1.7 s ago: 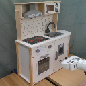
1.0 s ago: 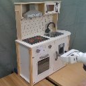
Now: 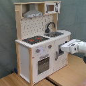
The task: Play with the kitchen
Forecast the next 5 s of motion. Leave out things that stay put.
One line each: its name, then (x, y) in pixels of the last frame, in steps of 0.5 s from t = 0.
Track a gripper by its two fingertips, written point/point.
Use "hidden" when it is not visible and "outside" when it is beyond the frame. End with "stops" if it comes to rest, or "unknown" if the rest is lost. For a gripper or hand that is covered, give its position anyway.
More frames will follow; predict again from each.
gripper: (60, 45)/(65, 42) (61, 40)/(66, 37) (62, 35)/(67, 32) (61, 28)/(67, 25) (59, 24)/(65, 22) (56, 22)/(62, 20) (54, 19)/(60, 17) (53, 17)/(58, 15) (52, 15)/(57, 14) (51, 15)/(56, 14) (49, 14)/(54, 14)

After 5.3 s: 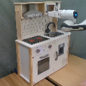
white toy microwave door: (52, 8) (52, 8) (52, 8) (52, 8) (52, 8) (52, 8) (53, 8) (53, 8) (54, 8) (55, 8) (55, 8)
gripper: (48, 14)/(53, 13) (46, 14)/(51, 13) (45, 13)/(50, 12) (44, 12)/(49, 11) (44, 12)/(48, 11) (47, 11)/(47, 11) (48, 11)/(48, 11) (50, 11)/(50, 11) (51, 11)/(51, 11) (52, 11)/(52, 11) (54, 11)/(54, 11)

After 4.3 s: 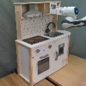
gripper: (52, 11)/(52, 11) (53, 11)/(53, 11) (54, 11)/(55, 11) (52, 11)/(56, 11) (53, 8)/(57, 8) (54, 5)/(57, 6) (54, 3)/(57, 5) (53, 3)/(56, 6) (52, 3)/(54, 7) (50, 3)/(52, 8) (48, 4)/(50, 9)

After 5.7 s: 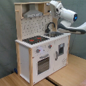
gripper: (47, 4)/(48, 10) (47, 4)/(48, 11) (46, 5)/(47, 12) (46, 6)/(47, 14) (47, 7)/(47, 15) (47, 8)/(47, 16) (48, 8)/(48, 16) (50, 8)/(50, 17) (50, 8)/(50, 17) (49, 8)/(49, 16) (48, 7)/(47, 15)

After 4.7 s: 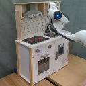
white toy microwave door: (55, 8) (55, 8) (55, 8) (55, 8) (55, 8) (56, 8) (56, 8) (57, 8) (58, 8) (59, 8) (60, 8)
gripper: (49, 7)/(48, 16) (48, 6)/(47, 15) (47, 6)/(46, 14) (47, 6)/(46, 13) (47, 10)/(47, 10) (49, 9)/(49, 9) (54, 9)/(54, 9) (56, 10)/(56, 10) (57, 9)/(57, 9) (57, 9)/(57, 9) (59, 9)/(59, 9)

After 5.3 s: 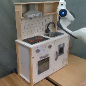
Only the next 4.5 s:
gripper: (60, 9)/(60, 9) (62, 9)/(62, 9) (63, 5)/(61, 13) (60, 6)/(59, 14) (56, 7)/(56, 15) (55, 7)/(56, 15) (55, 8)/(56, 16) (54, 11)/(56, 18) (50, 18)/(54, 24) (47, 29)/(51, 33)

